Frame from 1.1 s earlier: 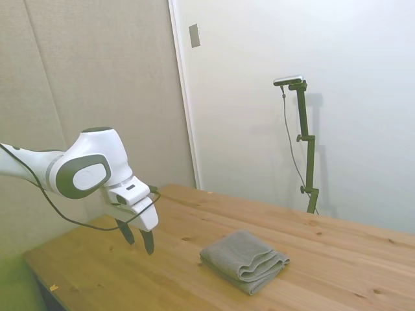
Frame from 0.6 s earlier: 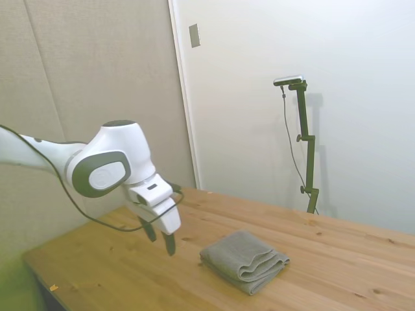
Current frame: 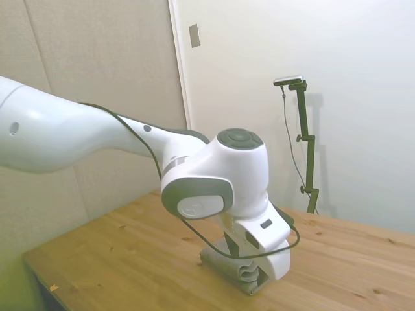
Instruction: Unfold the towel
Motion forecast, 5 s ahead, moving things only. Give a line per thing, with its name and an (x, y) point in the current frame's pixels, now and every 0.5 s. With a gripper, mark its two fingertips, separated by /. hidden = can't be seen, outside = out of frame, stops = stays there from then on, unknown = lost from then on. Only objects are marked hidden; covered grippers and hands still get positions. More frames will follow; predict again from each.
gray towel: (244, 261) (244, 261) (244, 261) (244, 261) (244, 261) (244, 261) (244, 258) (234, 245) (225, 242) (221, 246) (220, 249)
gripper: (260, 280)/(236, 255) (255, 286)/(233, 259) (243, 283)/(221, 258) (244, 283)/(223, 257) (241, 281)/(226, 263) (238, 274)/(232, 267) (234, 240)/(234, 240) (205, 201)/(205, 201) (182, 199)/(182, 199) (180, 206)/(180, 205) (181, 211)/(172, 206)

